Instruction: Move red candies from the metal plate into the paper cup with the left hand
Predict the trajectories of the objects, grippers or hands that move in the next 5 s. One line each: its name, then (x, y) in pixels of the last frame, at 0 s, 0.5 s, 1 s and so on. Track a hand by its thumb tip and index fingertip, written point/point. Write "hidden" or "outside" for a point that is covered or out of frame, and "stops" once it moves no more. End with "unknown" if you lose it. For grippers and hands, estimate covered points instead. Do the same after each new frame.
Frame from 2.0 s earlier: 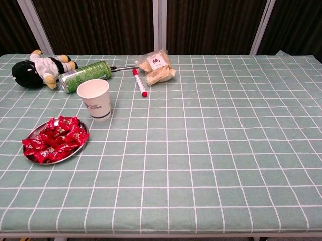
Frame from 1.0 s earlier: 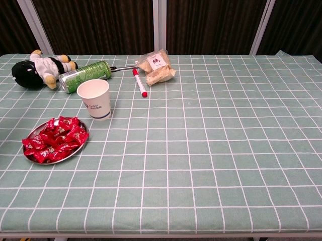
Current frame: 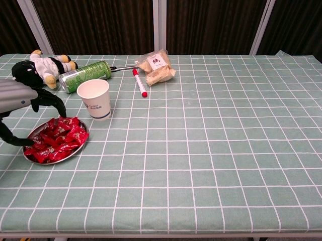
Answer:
red wrapped candy: (51, 129) (51, 129) (48, 131) (44, 131) (45, 111) (63, 68) (87, 74) hidden hidden hidden hidden
red wrapped candy: (34, 144) (33, 142) (32, 141) (30, 143) (28, 145) stops
red wrapped candy: (43, 136) (42, 135) (37, 134) (34, 135) stops
left robot hand: (34, 143)/(65, 117) (39, 149)/(67, 126) (42, 148)/(62, 134) (49, 139)/(56, 132) (53, 117)/(57, 113) (73, 75)/(76, 72) (93, 80)/(98, 79) (90, 80)/(111, 62) (22, 110)/(52, 75) (18, 159)/(58, 124) (14, 171)/(57, 135)

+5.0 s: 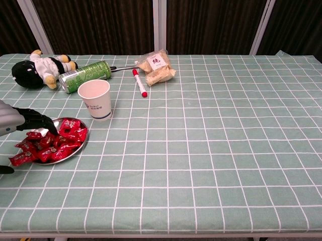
red wrapped candy: (48, 139) (48, 139) (49, 138) (50, 137) (49, 137) (48, 127) (47, 102) (65, 72) (87, 74) (91, 76) hidden
red wrapped candy: (27, 146) (27, 146) (28, 144) (31, 141) (31, 138) stops
red wrapped candy: (34, 136) (34, 136) (35, 136) (36, 135) (39, 134) (41, 132) (45, 130) stops
left robot hand: (14, 171)/(57, 135) (22, 163)/(60, 132) (36, 159)/(66, 133) (44, 153)/(64, 136) (48, 149)/(59, 141) (51, 136)/(56, 131) (51, 111)/(55, 106) (71, 82)/(74, 77) (91, 82)/(95, 78) (92, 86)/(100, 81) (89, 87)/(103, 79)

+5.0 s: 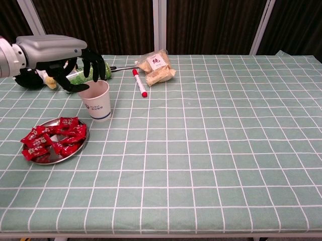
red wrapped candy: (31, 137) (31, 137) (31, 137) (31, 137) (31, 137) (37, 138) (37, 138) (38, 138) (36, 130) (47, 96) (74, 79)
left robot hand: (89, 87)/(103, 79) (21, 76)/(49, 56) (14, 123)/(30, 106) (19, 133)/(37, 114) (27, 136)/(45, 116) (34, 141)/(54, 122) (31, 148)/(46, 133) (35, 146)/(44, 135) (34, 135)/(40, 127) (47, 101)/(52, 92) (74, 83)/(78, 75)

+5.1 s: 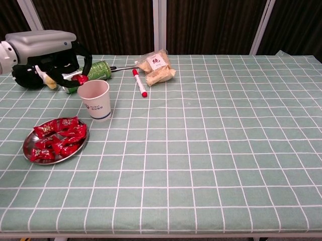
red wrapped candy: (80, 79) (90, 95) stops
red wrapped candy: (45, 129) (45, 129) (45, 129) (45, 129) (46, 130) (47, 131) (46, 123) (50, 88) (78, 77) (92, 87) (100, 93)
left robot hand: (80, 83)/(84, 75) (84, 89)/(101, 77) (26, 101)/(40, 84) (33, 131)/(46, 120) (39, 135)/(53, 123) (43, 137)/(53, 126) (46, 128)/(49, 118) (49, 92)/(52, 81) (78, 81)/(81, 71) (83, 84)/(92, 72) (71, 96)/(85, 81)

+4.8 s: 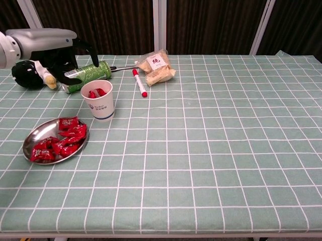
red wrapped candy: (78, 131) (78, 131) (78, 131) (79, 131) (79, 130) (76, 124) (73, 128) (72, 131) stops
red wrapped candy: (69, 133) (69, 133) (69, 133) (70, 133) (70, 133) (67, 127) (49, 92) (75, 78) (91, 92) (94, 95) (94, 95)
left robot hand: (81, 81)/(97, 66) (55, 117)/(68, 104) (57, 135)/(68, 123) (67, 138)/(76, 129) (70, 138)/(74, 132) (68, 131)/(69, 126) (49, 95)/(49, 90) (75, 81)/(75, 76) (87, 87)/(98, 79) (50, 98)/(63, 88) (45, 125)/(58, 115)

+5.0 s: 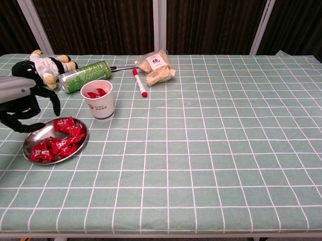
red wrapped candy: (72, 131) (72, 131) (72, 130) (68, 125) (50, 102) (78, 74) (103, 90) stops
left robot hand: (45, 125)/(58, 115) (63, 131)/(74, 121) (68, 135)/(75, 125) (64, 130)/(68, 121) (49, 107)/(51, 98) (78, 79)/(80, 70) (87, 86)/(103, 72) (41, 99)/(56, 84) (49, 140)/(63, 125) (64, 148)/(79, 135) (60, 152)/(73, 141)

